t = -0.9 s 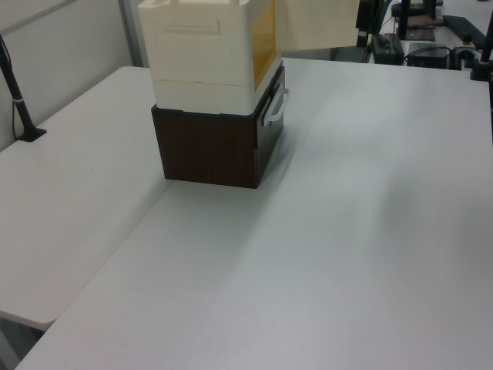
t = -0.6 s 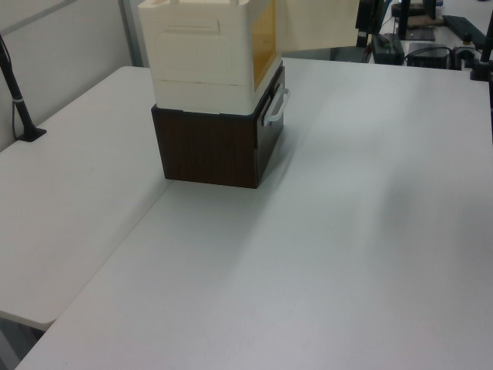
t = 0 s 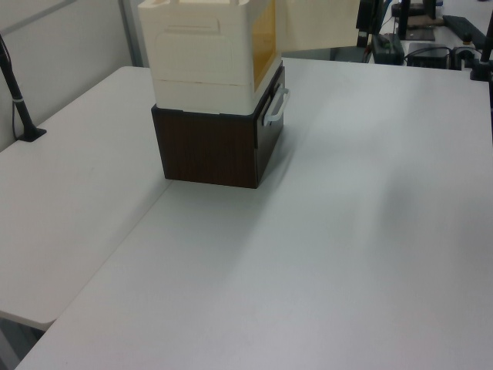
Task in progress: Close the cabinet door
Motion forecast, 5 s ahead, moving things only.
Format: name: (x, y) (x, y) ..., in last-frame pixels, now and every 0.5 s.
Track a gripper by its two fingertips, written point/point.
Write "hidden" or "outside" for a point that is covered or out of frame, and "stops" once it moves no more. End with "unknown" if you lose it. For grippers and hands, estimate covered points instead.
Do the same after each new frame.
cream plastic cabinet door: (327, 18) (327, 18) (327, 18) (327, 18) (327, 18) (327, 18) (328, 21) (319, 30) (287, 40) (269, 44) (267, 45)
gripper: (370, 35)/(361, 48) (366, 36)/(362, 40) outside outside outside outside (340, 15)/(340, 15) (314, 29)/(313, 29) (290, 20)/(289, 20) (269, 23)/(269, 23) (293, 41)/(293, 41)

